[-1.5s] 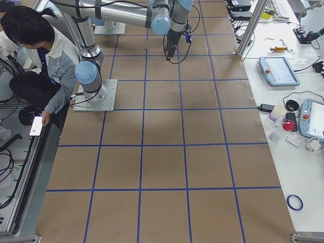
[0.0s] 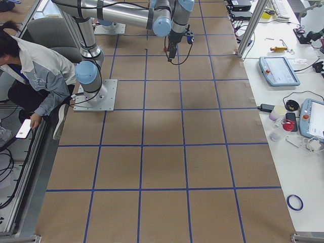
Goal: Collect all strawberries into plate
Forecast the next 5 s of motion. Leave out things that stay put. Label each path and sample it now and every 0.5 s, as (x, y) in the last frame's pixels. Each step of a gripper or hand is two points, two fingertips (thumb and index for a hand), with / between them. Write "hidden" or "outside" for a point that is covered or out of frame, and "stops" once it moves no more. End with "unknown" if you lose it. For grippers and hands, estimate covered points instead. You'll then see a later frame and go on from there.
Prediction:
smartphone with white screen: (24, 129) (32, 128) (27, 131) (20, 135) (15, 133) (11, 130) (10, 129) stops
human hand on the left: outside outside outside (31, 115)/(29, 120) (31, 115)/(29, 120) (29, 115)/(26, 120) (19, 118)/(15, 123) (9, 121)/(5, 125) (8, 121)/(3, 126) (10, 121)/(5, 125) (12, 121)/(7, 124)
human hand on the right: (31, 127)/(33, 129) (39, 124)/(40, 127) (34, 128)/(35, 131) (27, 132)/(28, 135) (22, 131)/(23, 134) (19, 129)/(18, 133) (17, 128)/(17, 132) (16, 126)/(16, 131) stops
robot's left gripper: (168, 19)/(166, 21) (170, 16)/(166, 21) (175, 20)/(172, 26) (174, 33)/(173, 38) (169, 42)/(169, 47) (168, 45)/(167, 51) (167, 48)/(167, 50) (169, 43)/(169, 45) (173, 26)/(172, 28) (170, 19)/(169, 21) (170, 17)/(167, 21)

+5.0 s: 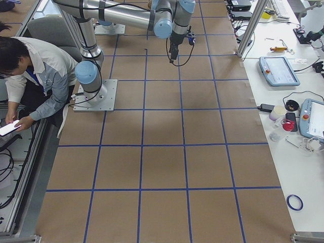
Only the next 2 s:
robot's left gripper: (170, 17)/(167, 21) (176, 11)/(173, 17) (178, 1)/(178, 8) outside outside
robot's right gripper: (171, 53)/(171, 62) (170, 51)/(171, 61) (167, 42)/(167, 51) (167, 39)/(167, 49) (171, 39)/(171, 49)

